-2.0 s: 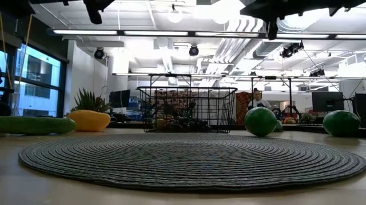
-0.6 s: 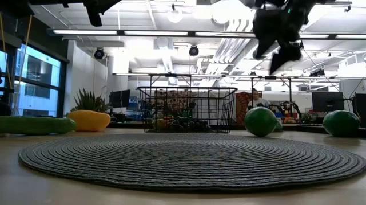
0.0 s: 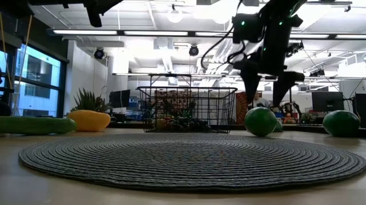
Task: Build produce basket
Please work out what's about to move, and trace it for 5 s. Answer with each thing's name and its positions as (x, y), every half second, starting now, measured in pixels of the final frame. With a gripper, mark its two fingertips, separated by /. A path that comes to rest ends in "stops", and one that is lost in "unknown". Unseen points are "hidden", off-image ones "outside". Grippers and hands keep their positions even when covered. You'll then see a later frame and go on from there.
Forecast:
round green fruit: (260, 121) (262, 121) (268, 122) (267, 122) (268, 122) (293, 98) (307, 91) (245, 21) (229, 19) (222, 30) (214, 41)
robot's left gripper: outside outside outside outside outside outside (128, 1)/outside outside outside outside outside
robot's right gripper: (251, 103)/(276, 107) (252, 114)/(277, 116) (255, 125)/(279, 124) (252, 124)/(277, 124) (254, 124)/(275, 124) (288, 102)/(296, 102) (306, 91)/(313, 103) (229, 3)/(229, 26) outside/(229, 18) outside/(229, 18) (206, 34)/(214, 43)

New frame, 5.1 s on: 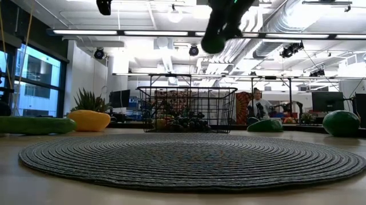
round green fruit: (213, 42) (210, 88) (209, 105) (208, 111) (205, 114) stops
robot's right gripper: (206, 43)/(214, 50) (205, 93)/(208, 93) (209, 111)/(210, 107) (207, 112)/(209, 108) (206, 121)/(208, 117) (200, 121)/(204, 117) (200, 121)/(204, 117) (198, 119)/(202, 114) (195, 85)/(197, 88) (217, 49)/(221, 60) (240, 12)/(241, 32)

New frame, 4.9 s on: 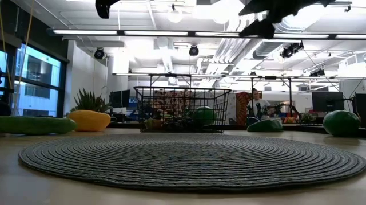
robot's left gripper: outside outside outside outside outside outside outside (99, 60)/(102, 43) (62, 98)/(71, 100) (41, 122)/(50, 126) (35, 134)/(42, 137)
robot's right gripper: (238, 16)/(240, 35) (238, 1)/(241, 27) (239, 7)/(241, 32) (238, 9)/(241, 32) (257, 17)/(257, 39) (253, 2)/(251, 30) (253, 0)/(250, 26) (253, 0)/(250, 27) (253, 1)/(251, 28) stops

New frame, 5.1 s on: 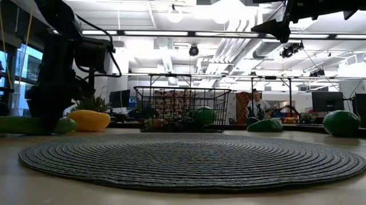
green cucumber: (35, 125) (38, 125) (83, 77) (146, 7) (157, 10) (164, 12) (178, 60) (174, 97) (169, 105) (167, 108) (175, 120)
robot's left gripper: (36, 135)/(43, 137) (42, 132)/(45, 133) (102, 80)/(106, 74) outside outside (171, 4)/outside (184, 62)/(188, 59) (180, 99)/(184, 97) (174, 111)/(177, 109) (174, 112)/(176, 110) (176, 108)/(179, 105)
robot's right gripper: (252, 4)/(251, 30) (252, 4)/(251, 30) (252, 4)/(251, 30) (251, 2)/(251, 29) outside/(250, 25) outside/(250, 26) outside/(250, 26) outside/(250, 27) (244, 10)/(246, 37) stops

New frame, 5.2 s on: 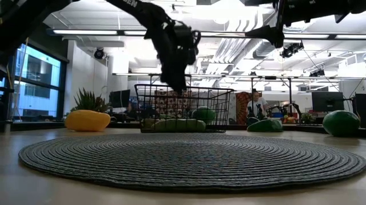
robot's left gripper: (181, 94)/(184, 89) (201, 51)/(206, 39) (193, 2)/outside outside outside outside outside outside outside stops
robot's right gripper: (244, 7)/(245, 34) (244, 4)/(244, 32) (244, 4)/(244, 31) (244, 4)/(244, 31) (244, 4)/(244, 31) (244, 4)/(244, 31) (240, 8)/(243, 33) (238, 25)/(248, 45) (246, 33)/(259, 51) (258, 49)/(277, 62) (277, 77)/(301, 79)

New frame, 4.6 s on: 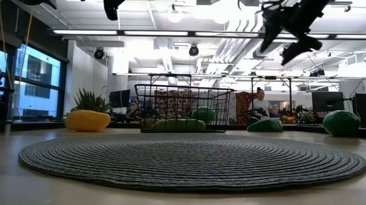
dark green avocado: (341, 123) (341, 123) (341, 123) (341, 123) (342, 123) (342, 123) (342, 123) (340, 123) (304, 79) (259, 23) (241, 2)
robot's right gripper: (263, 54)/(283, 65) (282, 85)/(307, 84) (317, 114)/(345, 105) (311, 108)/(342, 102) (320, 121)/(351, 111) (327, 132)/(361, 123) (330, 136)/(365, 126) (330, 135)/(357, 128) (270, 93)/(286, 96) outside/(229, 17) outside/(227, 7)

